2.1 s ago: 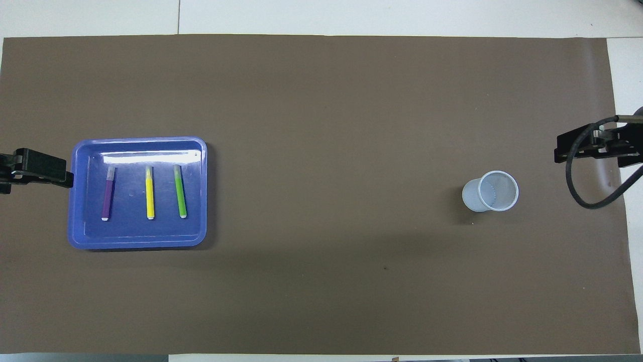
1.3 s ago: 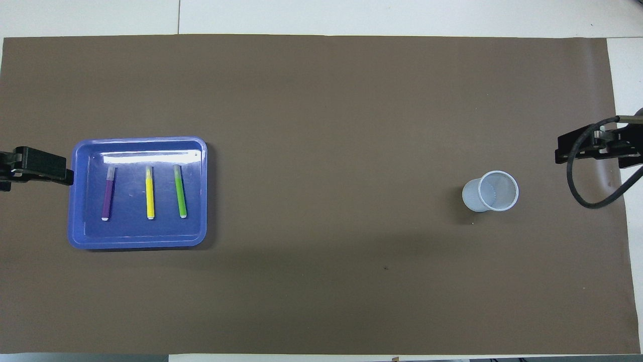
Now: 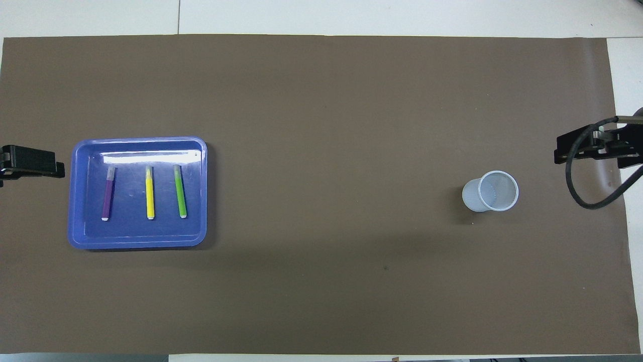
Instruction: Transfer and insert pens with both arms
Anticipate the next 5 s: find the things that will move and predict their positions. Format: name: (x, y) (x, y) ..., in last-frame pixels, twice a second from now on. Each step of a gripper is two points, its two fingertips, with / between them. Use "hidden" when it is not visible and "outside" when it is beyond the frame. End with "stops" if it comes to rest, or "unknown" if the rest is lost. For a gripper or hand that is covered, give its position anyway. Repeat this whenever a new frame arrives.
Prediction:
purple pen: (108, 193) (108, 193) (108, 193) (108, 193) (108, 193) (106, 193) (103, 193) (95, 189) (108, 182) (172, 172) (213, 155)
robot's left gripper: (58, 171)/(2, 178) (77, 183)/(34, 179) (107, 178)/(75, 172) (116, 180)/(88, 175) (120, 180)/(94, 175) (114, 179)/(103, 177) (111, 178)/(105, 177) (103, 172)/(97, 171) (105, 163)/(98, 164) (167, 154)/(161, 160) (223, 136)/(222, 146)
robot's right gripper: (620, 161)/(560, 157) (624, 161)/(564, 157) (625, 161)/(565, 156) (625, 161)/(564, 157) (623, 161)/(563, 157) (622, 161)/(562, 157) (622, 161)/(562, 157) (621, 160)/(561, 156) (609, 160)/(552, 156) (562, 161)/(515, 153) (514, 157)/(480, 141)

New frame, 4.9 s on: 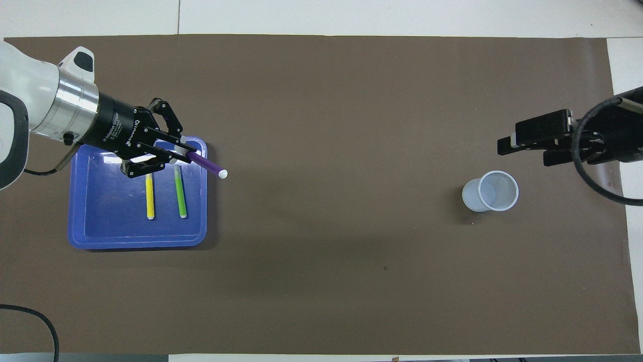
purple pen: (200, 161) (273, 128) (307, 141) (334, 151) (336, 154) (336, 156) (336, 156) (336, 156) (337, 155) (341, 152) (370, 147)
robot's left gripper: (211, 142)/(209, 151) (256, 128)/(257, 138) (292, 142)/(295, 151) (314, 152)/(316, 162) (317, 156)/(320, 166) (316, 157)/(318, 166) (318, 158)/(320, 167) (318, 158)/(320, 167) (318, 157)/(320, 167) (319, 155)/(323, 168) (305, 138)/(318, 189)
robot's right gripper: (520, 158)/(484, 143) (488, 149)/(463, 125) (427, 141)/(398, 111) (395, 140)/(356, 120) (370, 149)/(326, 136) (378, 152)/(333, 141) (368, 150)/(336, 143) (354, 150)/(341, 147) (351, 150)/(342, 148) (358, 147)/(348, 145) (400, 138)/(390, 137)

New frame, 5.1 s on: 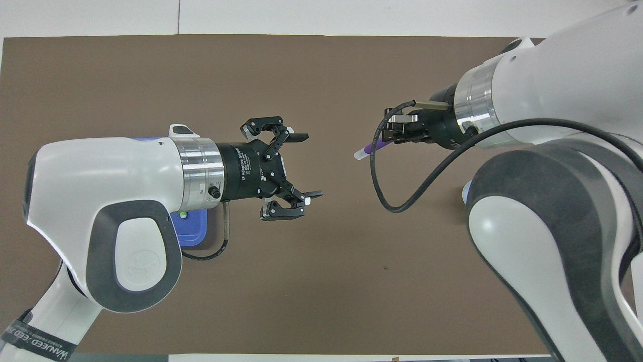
purple pen: (379, 145) (458, 151) (484, 160) (512, 175) (504, 182) stops
yellow pen: hidden (150, 192) (150, 192) (150, 192) (150, 192) (150, 192) (149, 192) (145, 192) (138, 191) (125, 186) (146, 178)
robot's left gripper: (302, 137)/(314, 189) (260, 137)/(257, 188) (193, 141)/(177, 183) (162, 164)/(128, 182) (149, 167)/(115, 166) (154, 167)/(128, 165) (155, 172)/(133, 170) (148, 173)/(142, 172) (146, 172)/(140, 171) (128, 164)/(121, 164) (141, 154)/(135, 157)
robot's right gripper: (412, 140)/(402, 139) (484, 146)/(474, 146) (530, 154)/(521, 155) (530, 170)/(521, 171) (519, 176)/(510, 177) (514, 179)/(506, 180) (515, 180)/(507, 181) (513, 179)/(505, 180) (530, 171)/(499, 174) (562, 154)/(517, 154) (601, 147)/(547, 145)

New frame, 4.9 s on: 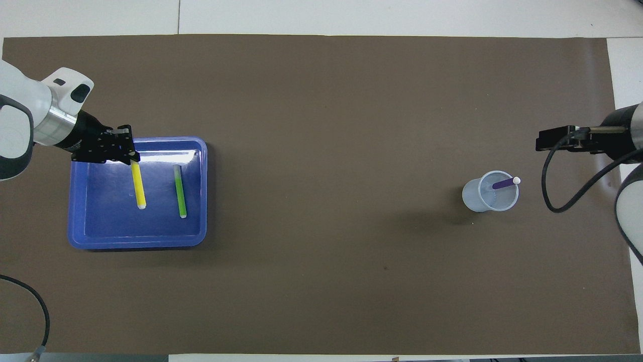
yellow pen: (137, 181) (189, 165) (262, 124) (309, 130) (325, 141) (332, 149) (334, 152) (336, 155) (342, 161) (345, 166) (345, 167)
robot's left gripper: (135, 157)/(129, 159) (189, 144)/(186, 151) (237, 123)/(237, 131) (288, 132)/(290, 141) (308, 151)/(310, 160) (312, 159)/(315, 167) (316, 161)/(319, 169) (317, 162)/(320, 170) (322, 166)/(325, 174) (326, 170)/(328, 178) (325, 171)/(327, 180)
robot's right gripper: (593, 147)/(542, 145) (617, 153)/(560, 150) (615, 157)/(559, 154) (621, 149)/(564, 146) (606, 153)/(548, 150) (524, 151)/(479, 144) (459, 153)/(414, 140) (418, 146)/(372, 133) (395, 158)/(347, 149) (397, 150)/(348, 142) (380, 151)/(343, 145)

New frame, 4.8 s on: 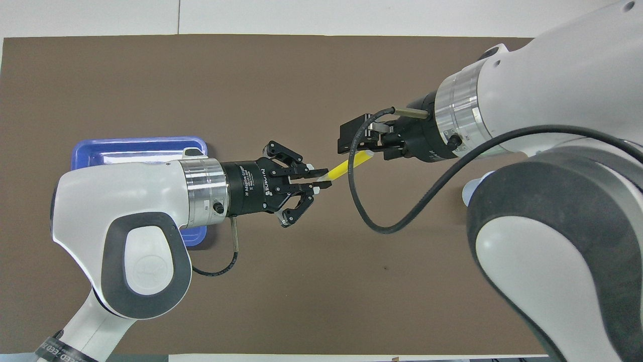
yellow pen: (345, 167) (345, 167) (346, 166) (389, 156) (466, 152) (505, 160) (501, 179) (493, 194) (491, 193) (490, 193) (496, 187)
robot's left gripper: (325, 171)/(327, 180) (324, 171)/(327, 179) (324, 170)/(327, 180) (310, 151)/(325, 199) (277, 148)/(285, 197) (221, 161)/(208, 203) (178, 180)/(144, 197) (174, 171)/(138, 175) (179, 173)/(148, 175) (185, 179)/(155, 180) (178, 182)/(165, 183)
robot's right gripper: (385, 154)/(342, 148) (360, 152)/(351, 150) (362, 151)/(353, 150) (399, 142)/(390, 142) (481, 138)/(472, 138) (529, 155)/(520, 156) (518, 177)/(510, 178) (508, 184)/(500, 185) (501, 186)/(494, 186) (502, 187)/(492, 188) (517, 185)/(484, 187)

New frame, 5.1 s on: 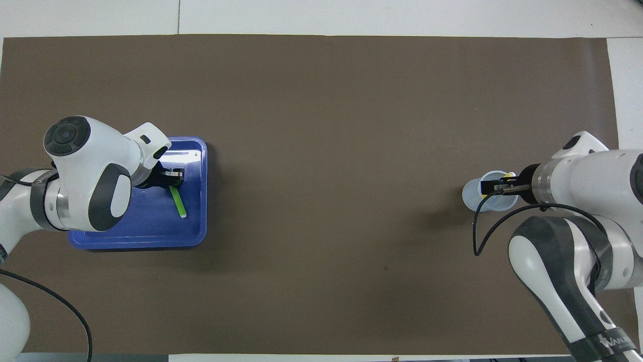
purple pen: (503, 191) (505, 193) (489, 195) (489, 195) (489, 195) (489, 195) (489, 195) (489, 195) hidden hidden hidden
green pen: (176, 194) (171, 195) (160, 193) (173, 181) (208, 162) (251, 150) (316, 161) (341, 180) (344, 183) (345, 184) (358, 181)
robot's left gripper: (178, 182)/(166, 183) (174, 182)/(167, 183) (164, 180)/(157, 180) (164, 166)/(158, 169) (203, 154)/(199, 161) (235, 131)/(235, 141) (314, 160)/(315, 170) (335, 181)/(338, 191) stops
robot's right gripper: (518, 183)/(485, 186) (546, 166)/(501, 170) (597, 150)/(543, 152) (607, 148)/(551, 150) (604, 149)/(548, 151) (520, 150)/(475, 146) (421, 143)/(376, 132) (391, 161)/(344, 154) (387, 163)/(342, 158) (363, 167)/(353, 166) (366, 169)/(357, 168)

